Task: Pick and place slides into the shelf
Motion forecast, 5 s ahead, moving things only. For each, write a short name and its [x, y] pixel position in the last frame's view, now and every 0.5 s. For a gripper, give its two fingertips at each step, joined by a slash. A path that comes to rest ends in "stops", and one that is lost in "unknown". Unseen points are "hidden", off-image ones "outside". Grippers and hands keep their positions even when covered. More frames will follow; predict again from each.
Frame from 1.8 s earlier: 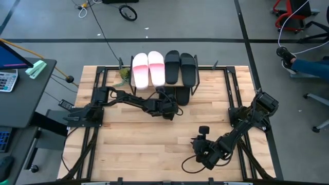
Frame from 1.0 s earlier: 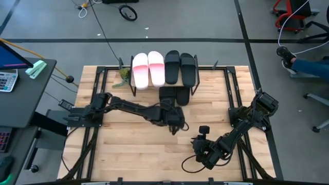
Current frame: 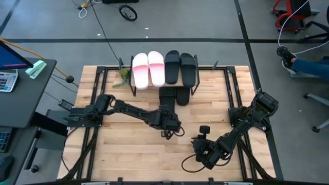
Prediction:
black slide sandal: [167, 99] [167, 97] [168, 96] [168, 94] stops
robot's left gripper: [169, 116]/[169, 122] [169, 118]/[169, 119] [170, 107]/[170, 108] [170, 105]/[170, 106] [171, 105]/[171, 106] [170, 106]/[171, 110] [170, 105]/[171, 110] [145, 92]/[147, 96] [119, 88]/[122, 91] [128, 105]/[130, 108] [134, 110]/[135, 111]
robot's right gripper: [191, 141]/[192, 138] [191, 141]/[192, 137] [190, 139]/[191, 135] [190, 139]/[191, 135] [190, 139]/[191, 135] [190, 139]/[190, 135] [189, 139]/[190, 136] [198, 134]/[198, 130] [207, 122]/[207, 119] [211, 121]/[211, 118] [210, 124]/[210, 121]

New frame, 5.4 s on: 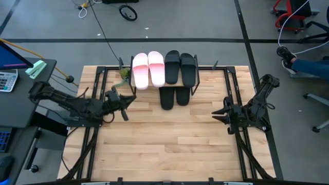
robot's left gripper: [136, 97]/[136, 97] [136, 90]/[136, 90] [136, 87]/[137, 88] [135, 90]/[135, 90] [136, 90]/[136, 91] [136, 94]/[136, 95] [132, 104]/[132, 104] [130, 109]/[129, 110] stops
robot's right gripper: [212, 117]/[212, 114] [213, 122]/[212, 119] [210, 120]/[209, 117] [208, 118]/[207, 115] [208, 119]/[207, 115] [208, 118]/[207, 115] [208, 119]/[207, 115] [208, 119]/[207, 115] [208, 119]/[207, 115] [208, 118]/[207, 115] [211, 128]/[210, 125]

